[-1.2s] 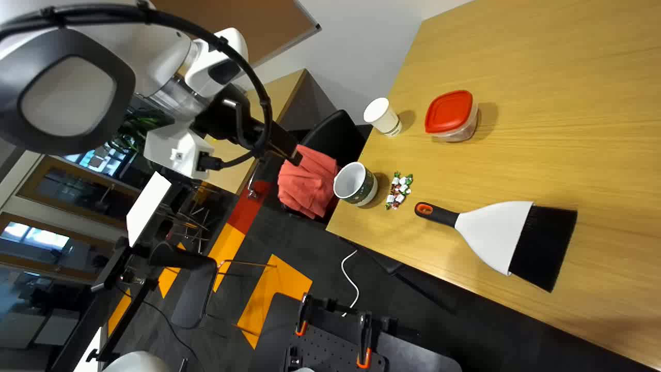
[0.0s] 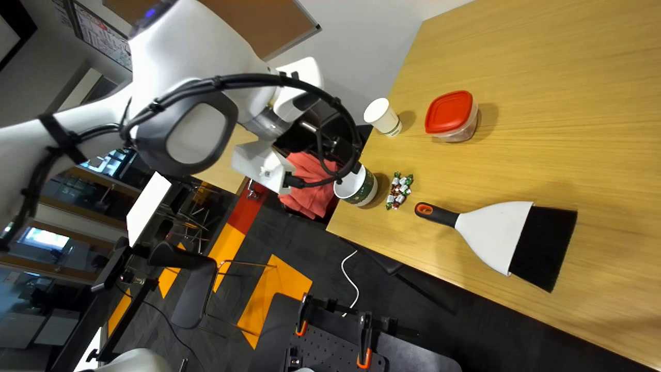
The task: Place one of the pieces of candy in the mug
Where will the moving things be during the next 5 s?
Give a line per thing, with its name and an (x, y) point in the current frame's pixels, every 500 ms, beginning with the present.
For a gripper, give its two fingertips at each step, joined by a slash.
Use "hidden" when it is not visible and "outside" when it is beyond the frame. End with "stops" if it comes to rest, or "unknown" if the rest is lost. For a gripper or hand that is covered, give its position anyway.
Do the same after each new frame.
green and white wrapped candy: (404, 186) (404, 186) (404, 186) (404, 186) (404, 186) (404, 186) (403, 187) (396, 173) (370, 160) (344, 162) hidden
gripper: (357, 167)/(325, 157) (392, 185)/(364, 175) (399, 192)/(372, 181) (397, 186)/(371, 174) (410, 183)/(386, 171) (416, 182)/(401, 175) (412, 180)/(409, 179) (406, 170)/(403, 169) (377, 155)/(373, 154) (348, 158)/(344, 158) (344, 171)/(340, 170)

